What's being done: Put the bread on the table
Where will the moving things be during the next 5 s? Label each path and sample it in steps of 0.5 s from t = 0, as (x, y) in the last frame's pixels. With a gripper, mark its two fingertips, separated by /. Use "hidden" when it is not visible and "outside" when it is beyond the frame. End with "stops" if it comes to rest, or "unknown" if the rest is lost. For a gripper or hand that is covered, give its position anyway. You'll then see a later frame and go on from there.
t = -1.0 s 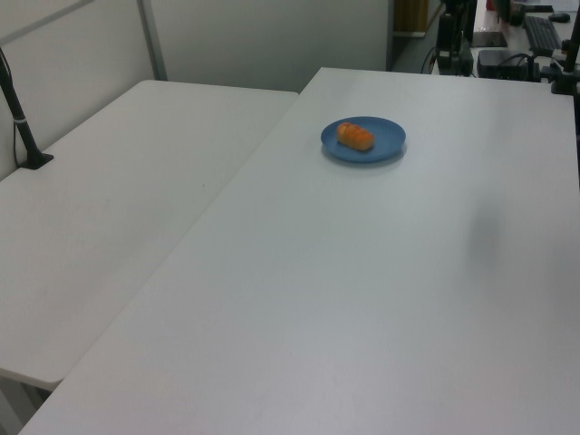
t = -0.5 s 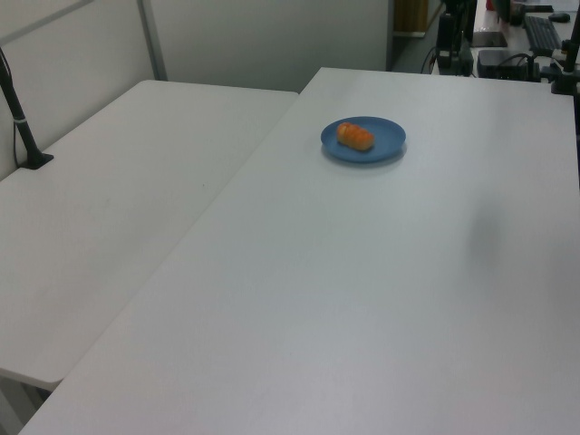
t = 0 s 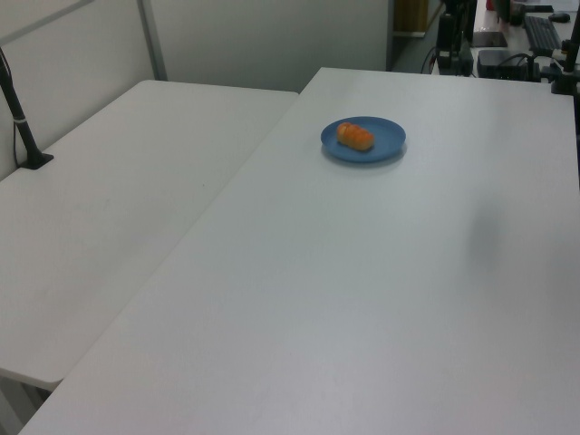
golden bread roll: (355, 137) (355, 137) (355, 137) (355, 137) (355, 137) (355, 137) (355, 137) (355, 137) (354, 134) (356, 115) (357, 95)
gripper: (454, 51)/(444, 68) (455, 51)/(443, 68) (459, 48)/(441, 64) (428, 56)/(407, 70) (403, 76)/(380, 88) (377, 109)/(353, 119) (370, 124)/(346, 133) (364, 130)/(345, 138) (356, 132)/(351, 134) (354, 118)/(351, 120) (359, 89)/(356, 90)

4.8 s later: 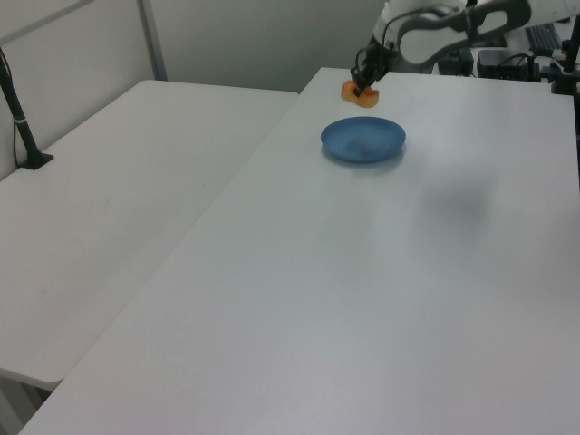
golden bread roll: (360, 94) (353, 98) (342, 125) (338, 177) (358, 212) (397, 257) (419, 299) (427, 331) (431, 351) stops
gripper: (361, 94)/(358, 95) (353, 97)/(351, 98) (340, 124)/(338, 125) (332, 176)/(330, 179) (353, 207)/(351, 210) (395, 253)/(394, 258) (418, 294)/(417, 299) (425, 326)/(424, 333) (430, 343)/(428, 357) (441, 328)/(433, 367) (422, 279)/(413, 316)

